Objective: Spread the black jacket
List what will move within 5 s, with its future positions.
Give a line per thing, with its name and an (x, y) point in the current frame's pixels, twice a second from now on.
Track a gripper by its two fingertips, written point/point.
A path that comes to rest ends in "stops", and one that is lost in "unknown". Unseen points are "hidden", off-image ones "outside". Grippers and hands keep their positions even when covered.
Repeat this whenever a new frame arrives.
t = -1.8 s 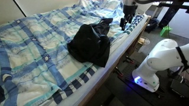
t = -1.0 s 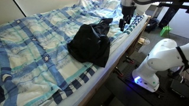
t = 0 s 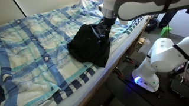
gripper: (108, 30)/(107, 38) (104, 36)/(103, 44) (104, 36)/(103, 44) (105, 31)/(105, 40) (107, 29)/(108, 39) (97, 36)/(101, 46) (93, 43)/(97, 51) (93, 46)/(98, 54) (94, 49)/(98, 55) (95, 51)/(96, 53) (92, 45)/(92, 46)

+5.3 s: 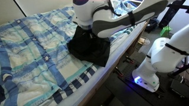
black jacket: (90, 42) (89, 41) (89, 41) (88, 40) (85, 37) (84, 36) (84, 36) (83, 36) (82, 35) stops
gripper: (90, 35)/(90, 36) (83, 27)/(84, 27) (83, 27)/(83, 28) (81, 24)/(81, 24) (73, 14)/(74, 15) (66, 17)/(67, 17) (67, 17)/(67, 18) (65, 17)/(66, 17) (63, 15)/(63, 15) (60, 14)/(60, 15) (60, 15)/(60, 15)

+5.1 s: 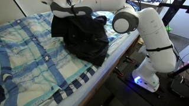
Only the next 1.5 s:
gripper: (60, 15)/(60, 15) (59, 13)/(61, 17) (54, 5)/(60, 13) outside/(59, 7)

